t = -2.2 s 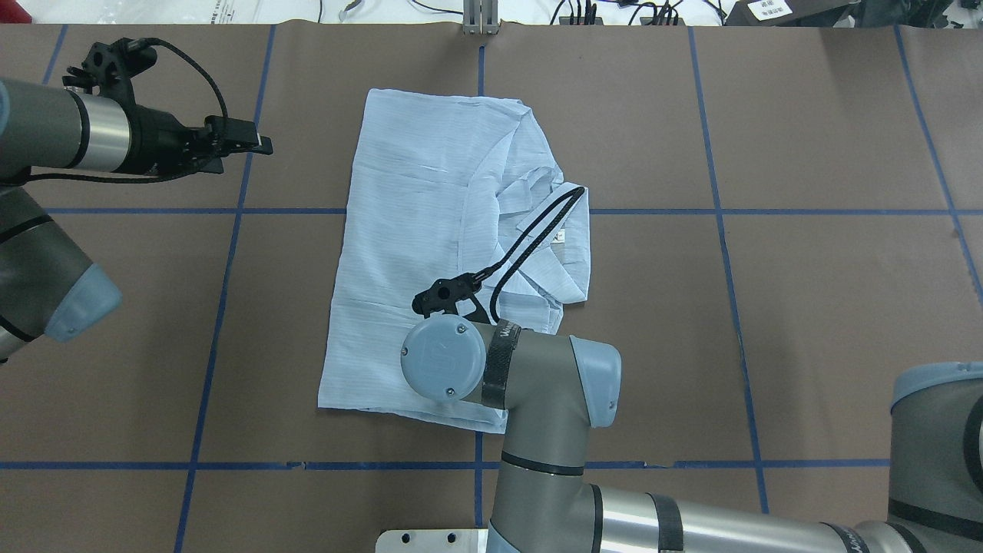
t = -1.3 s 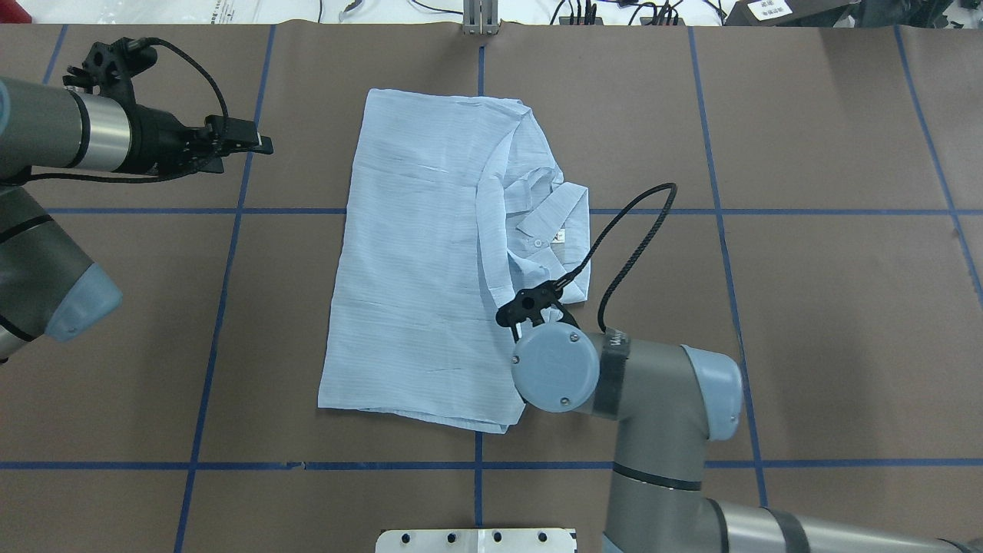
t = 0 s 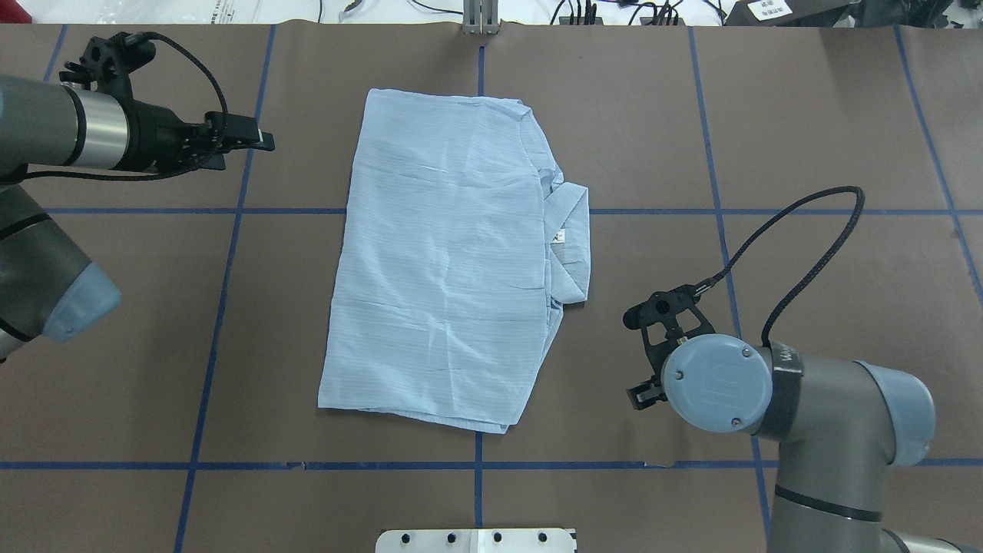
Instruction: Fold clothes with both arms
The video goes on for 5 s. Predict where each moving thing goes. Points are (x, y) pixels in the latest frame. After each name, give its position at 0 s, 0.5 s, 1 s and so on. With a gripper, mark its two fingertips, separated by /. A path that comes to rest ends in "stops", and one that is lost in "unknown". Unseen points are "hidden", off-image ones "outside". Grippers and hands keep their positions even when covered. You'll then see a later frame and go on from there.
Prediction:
robot's left gripper: (227, 161)/(272, 144) (227, 161)/(272, 144) (223, 163)/(268, 146) (221, 158)/(267, 141) (221, 160)/(267, 143) (220, 161)/(265, 144) (219, 160)/(265, 144) (218, 160)/(264, 144) (210, 173)/(255, 155) (259, 283)/(302, 255) (313, 388)/(355, 355)
robot's right gripper: (652, 391)/(711, 367) (536, 397)/(595, 420) (502, 374)/(532, 428) (496, 371)/(519, 426) (501, 373)/(524, 425) (497, 374)/(518, 422) (495, 377)/(514, 418) (503, 386)/(506, 394) (503, 388)/(503, 389) (522, 392)/(522, 393) (529, 396)/(529, 397)

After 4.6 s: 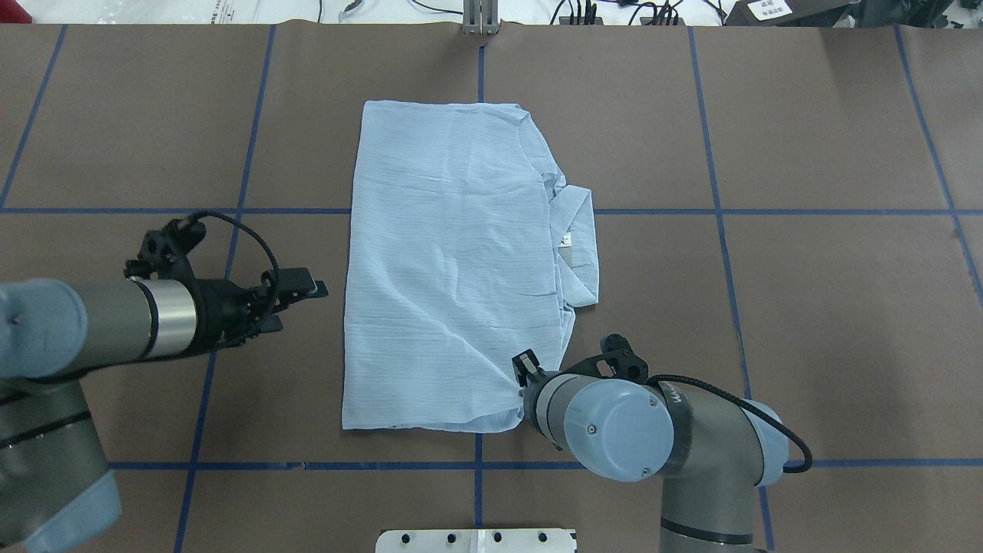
light blue shirt: (459, 267) (461, 269) (461, 269) (461, 269) (461, 269) (468, 281) (478, 298) (478, 272) (474, 248) (472, 234) (472, 227)
robot's left gripper: (281, 318)/(323, 288) (321, 407)/(363, 375) (333, 433)/(370, 407) (343, 432)/(370, 414) (361, 422)/(362, 421) (371, 415)/(372, 415) (368, 411)/(368, 411) (384, 281)/(384, 281) (369, 168)/(369, 168) (350, 128)/(363, 120) (322, 117)/(364, 92)
robot's right gripper: (526, 393)/(527, 394) (529, 396)/(529, 397) (528, 396)/(529, 397) (528, 396)/(529, 397) (528, 396)/(529, 397) (538, 397)/(539, 398) (570, 392)/(571, 393) (545, 265)/(546, 266) (526, 176)/(527, 177) (522, 140)/(529, 150) (558, 83)/(596, 118)

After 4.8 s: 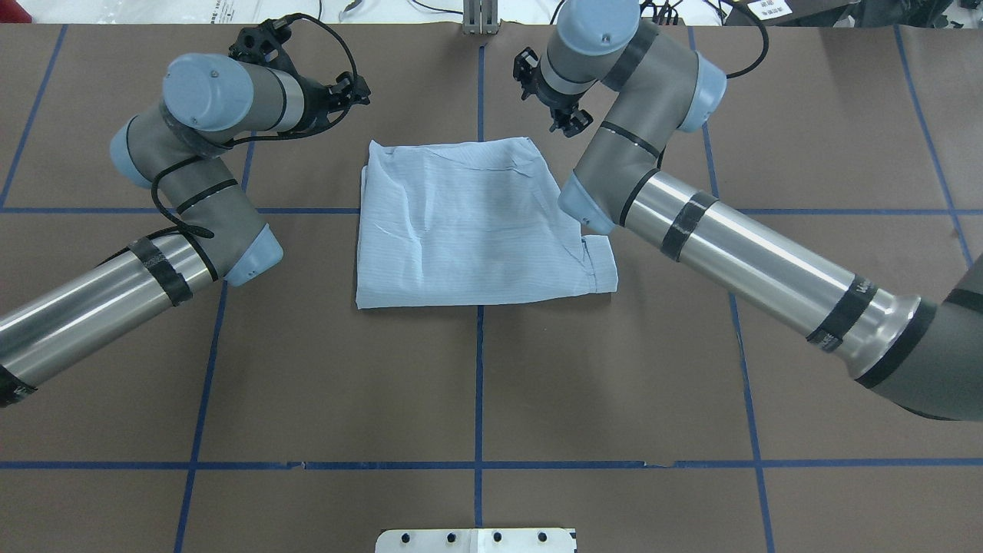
robot's left gripper: (333, 121)/(365, 101) (288, 120)/(335, 105) (96, 100)/(147, 110) outside/(2, 138) outside outside outside outside stops
robot's right gripper: (532, 101)/(555, 127) (626, 95)/(671, 121) (797, 119)/(850, 124) (950, 133)/outside outside outside outside outside outside outside outside

